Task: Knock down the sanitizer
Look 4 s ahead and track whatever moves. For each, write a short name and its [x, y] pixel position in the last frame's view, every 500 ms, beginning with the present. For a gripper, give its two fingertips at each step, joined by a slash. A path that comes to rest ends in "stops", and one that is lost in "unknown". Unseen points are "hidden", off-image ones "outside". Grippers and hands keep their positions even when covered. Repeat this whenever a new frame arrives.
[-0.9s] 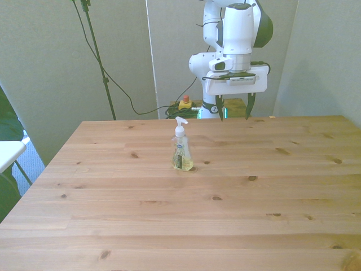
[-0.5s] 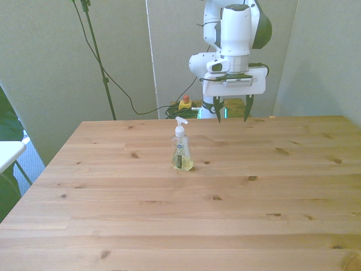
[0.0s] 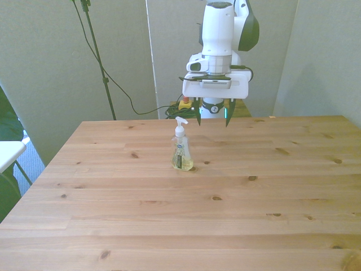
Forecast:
clear sanitizer pump bottle: [182, 148] [182, 148] [182, 148] [179, 151] [180, 194] stops
gripper: [200, 122]/[224, 123] [191, 129]/[208, 131] [186, 137]/[193, 139] [179, 147]/[179, 147] [176, 162]/[176, 162] [177, 175]/[177, 175] [179, 172]/[180, 172] [185, 155]/[197, 158] [192, 145]/[213, 148]

